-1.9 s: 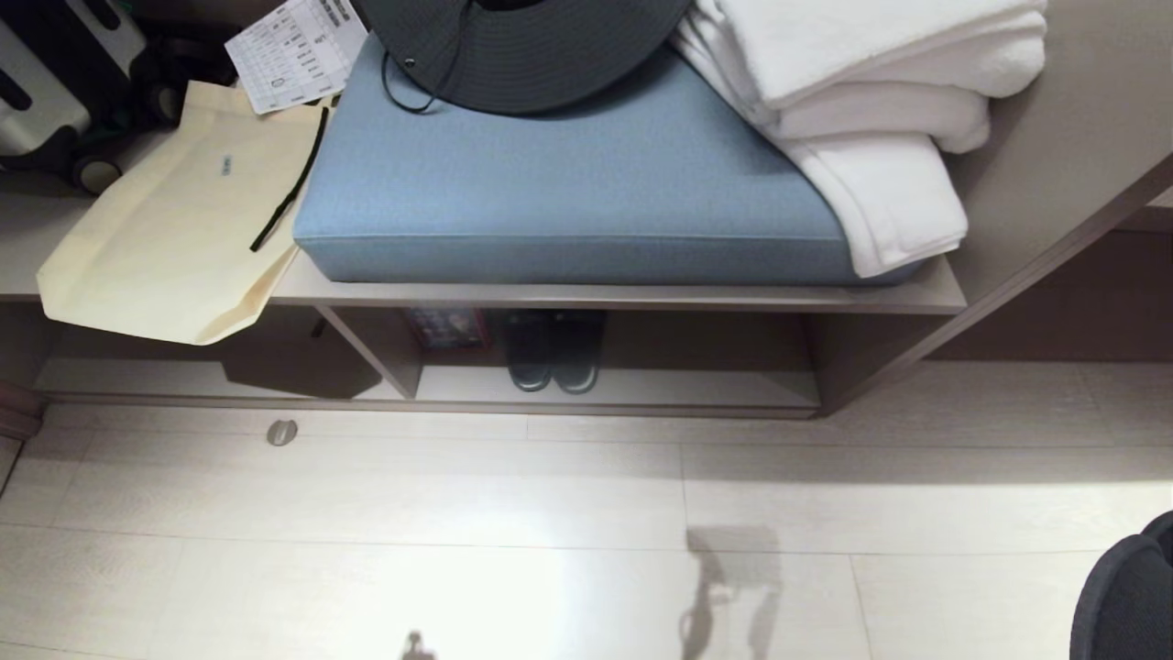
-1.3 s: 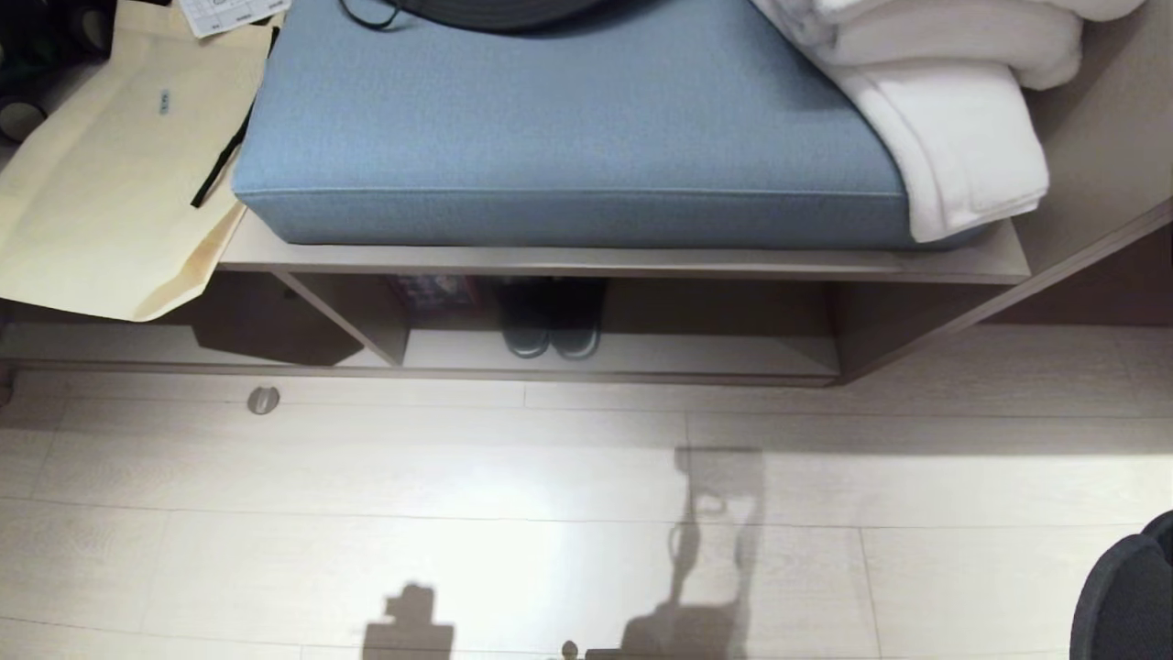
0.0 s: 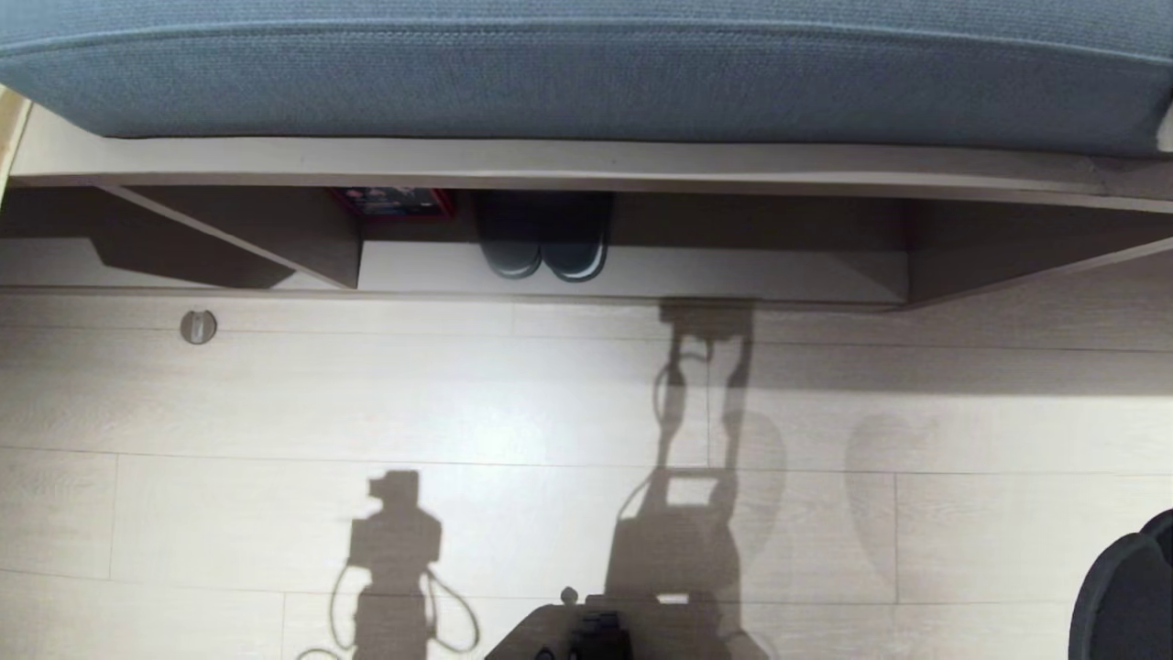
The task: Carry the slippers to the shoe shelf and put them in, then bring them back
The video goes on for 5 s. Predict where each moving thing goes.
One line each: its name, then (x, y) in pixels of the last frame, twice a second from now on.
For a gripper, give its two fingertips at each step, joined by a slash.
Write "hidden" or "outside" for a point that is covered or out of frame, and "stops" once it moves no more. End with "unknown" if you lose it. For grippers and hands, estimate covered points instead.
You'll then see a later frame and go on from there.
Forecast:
dark fabric slipper: (1125, 609) (1125, 609) (1125, 609) (1113, 567) (1093, 497) (1073, 427) (1018, 379) (961, 330) (926, 257) (892, 183) (873, 139)
dark fabric slipper: (1160, 559) (1160, 559) (1160, 559) (1152, 516) (1138, 444) (1124, 372) (1078, 339) (1028, 307) (999, 236) (970, 165) (955, 123)
robot's right gripper: outside outside outside outside outside (1069, 349)/(1073, 348) (1006, 340)/(1009, 339) (968, 278)/(971, 277) (937, 210)/(940, 209) (923, 144)/(927, 143) (909, 88)/(913, 88)

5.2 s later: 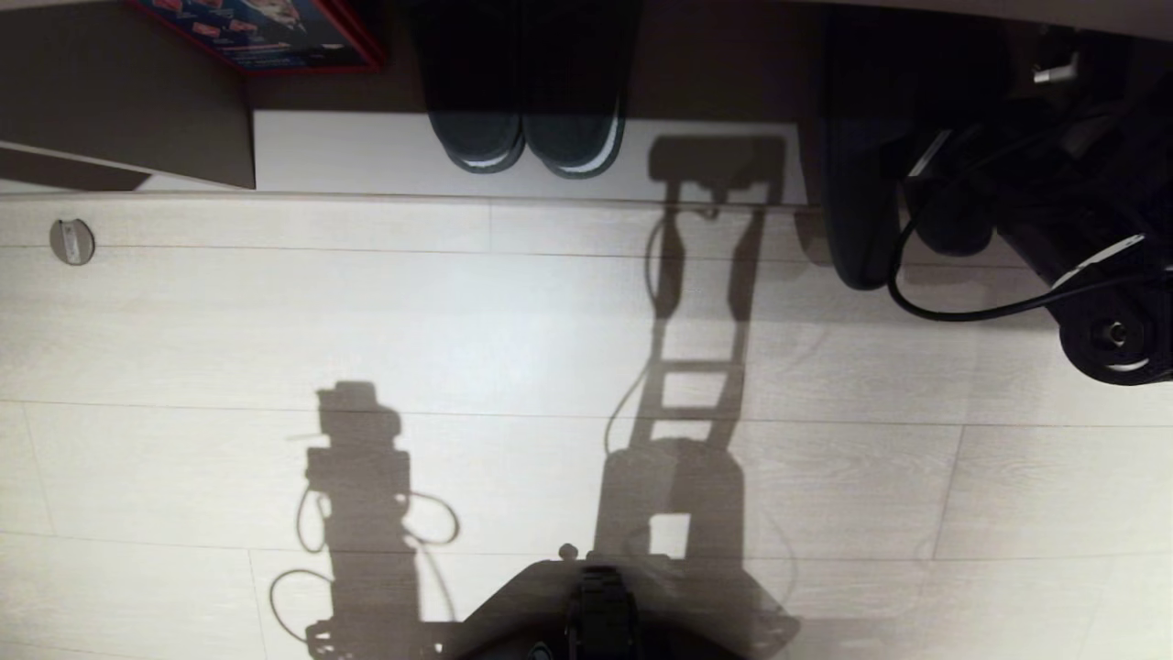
dark fabric slipper: (867, 125) (856, 113) (854, 101) (837, 114) (823, 125) (821, 130) stops
dark fabric slipper: (951, 110) (938, 100) (933, 92) (955, 100) (974, 107) (977, 113) stops
robot's right gripper: (903, 85)/(907, 84) (896, 79)/(900, 79) (896, 63)/(900, 63) (874, 66)/(913, 65) (850, 81)/(923, 78) (849, 102)/(938, 98) (856, 111)/(954, 104) (865, 146)/(967, 136) (886, 153)/(962, 144) (832, 184)/(835, 183) (758, 160)/(760, 159)

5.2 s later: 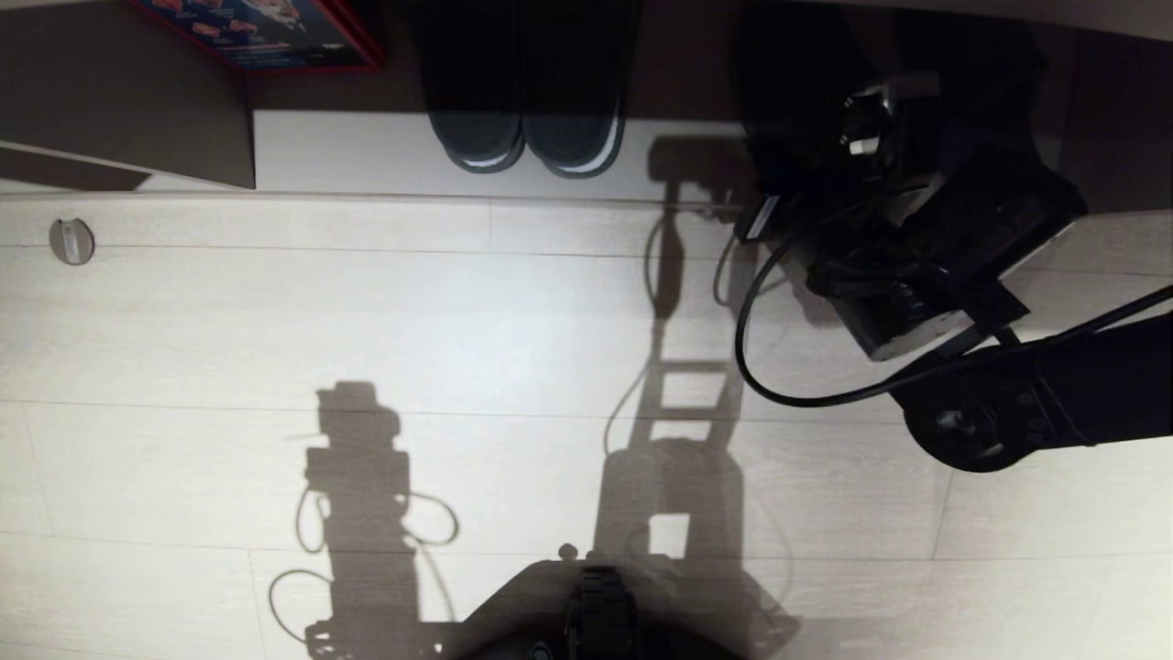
dark fabric slipper: (810, 137) (831, 130) (851, 122) (871, 116) (879, 119) stops
robot's right gripper: (757, 140)/(760, 139) (799, 113)/(802, 113) (826, 103)/(829, 103) (841, 94)/(844, 94) (838, 152)/(840, 152) (874, 201)/(877, 200) (1006, 249)/(1010, 248) outside outside outside outside

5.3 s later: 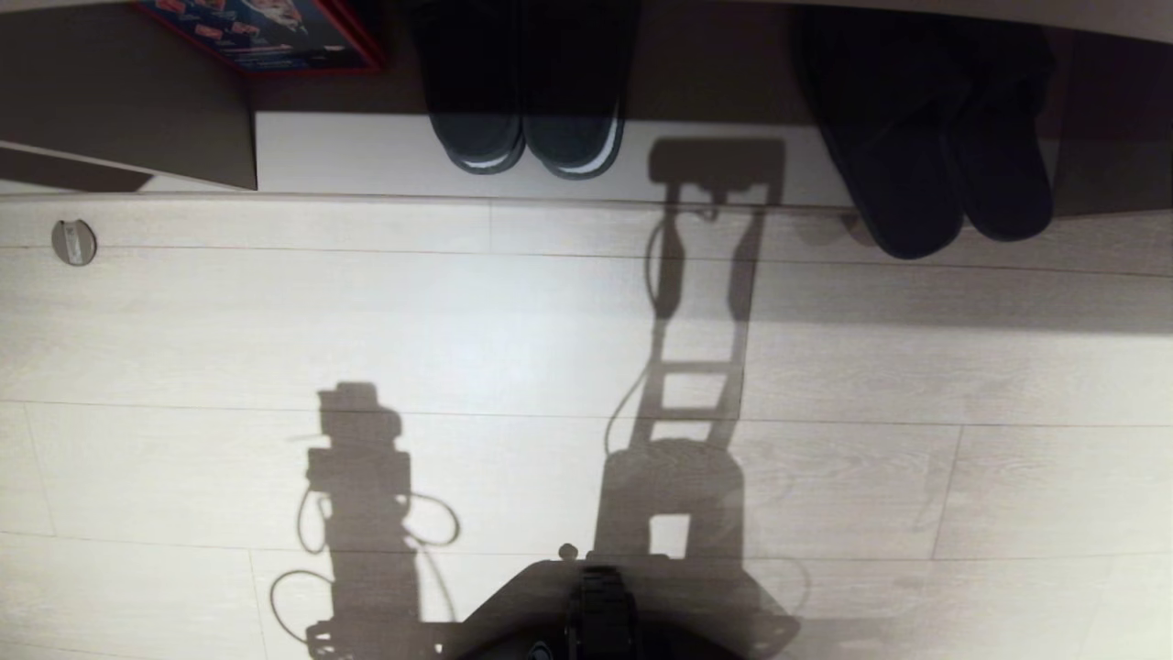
robot's right gripper: outside outside outside outside (1031, 329)/(1034, 328) (952, 252)/(1020, 224) (933, 221)/(1036, 184) (936, 175)/(1052, 153) (921, 139)/(1029, 130) (896, 111)/(997, 104) (878, 92)/(971, 83)

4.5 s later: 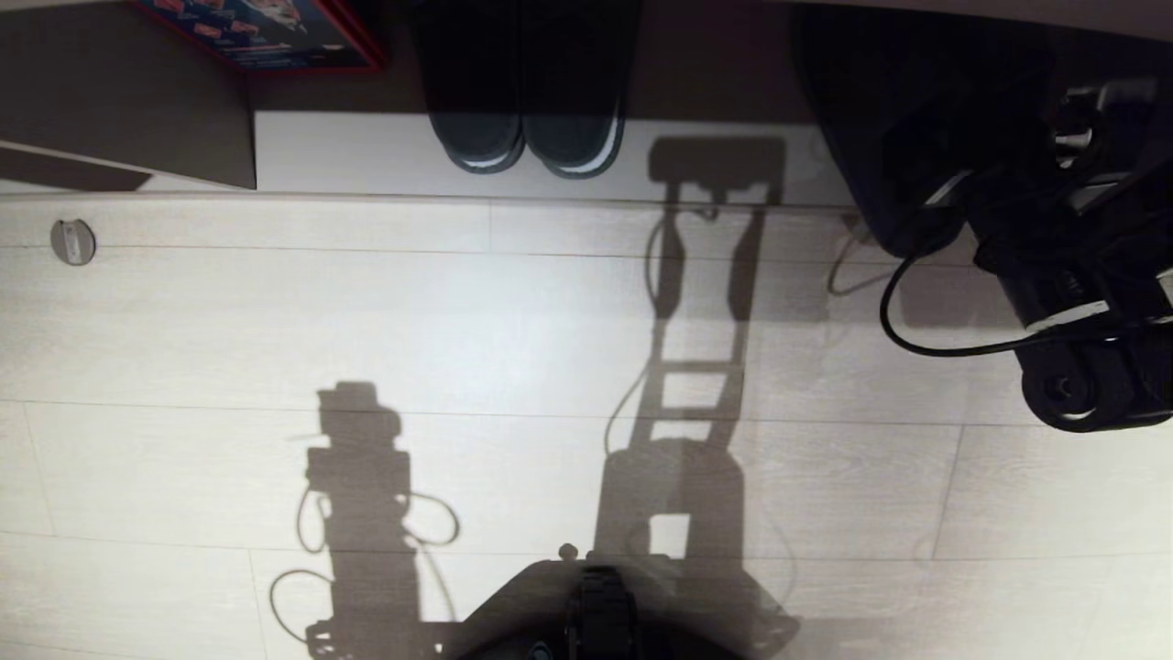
dark fabric slipper: (885, 121) (884, 121) (882, 121) (886, 149) (931, 235) (1037, 323) (1098, 465) (1066, 596) (1065, 613) stops
dark fabric slipper: (992, 115) (984, 116) (977, 118) (985, 145) (1040, 218) (1120, 292) (1163, 423) (1161, 549) (1158, 584) stops
robot's right gripper: (895, 109)/(997, 102) (880, 90)/(967, 82) (916, 72)/(919, 72) (919, 99)/(923, 99) (945, 196)/(949, 195) (1095, 259)/(1100, 258) outside outside outside stops

